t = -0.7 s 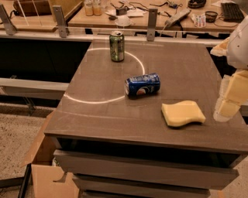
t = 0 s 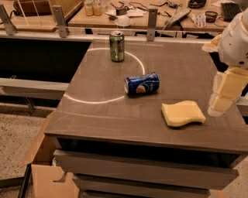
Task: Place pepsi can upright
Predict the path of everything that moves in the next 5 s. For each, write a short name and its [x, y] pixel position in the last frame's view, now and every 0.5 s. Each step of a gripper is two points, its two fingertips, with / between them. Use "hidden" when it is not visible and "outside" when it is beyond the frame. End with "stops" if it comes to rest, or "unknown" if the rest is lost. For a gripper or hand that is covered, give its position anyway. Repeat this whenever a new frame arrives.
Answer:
blue pepsi can: [142, 84] [143, 85] [143, 85] [143, 85] [143, 85] [142, 85] [143, 84] [144, 79] [145, 70] [146, 66] [146, 71]
robot gripper with yellow fingers: [213, 113]/[204, 48] [192, 104]/[181, 46] [172, 94]/[158, 43] [155, 98]/[140, 52] [144, 103]/[130, 61] [139, 105]/[127, 67] [135, 101]/[127, 73] [133, 91]/[128, 72] [133, 78]/[129, 61] [132, 69]/[131, 55] [133, 71]/[135, 56]

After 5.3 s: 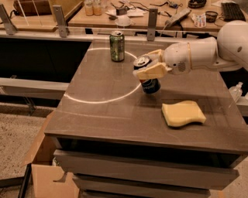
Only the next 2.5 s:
robot gripper with yellow fingers: [135, 73]/[139, 59] [136, 74]/[141, 60] [137, 74]/[143, 62] [140, 76]/[146, 62] [144, 83]/[152, 59] [161, 89]/[169, 57]

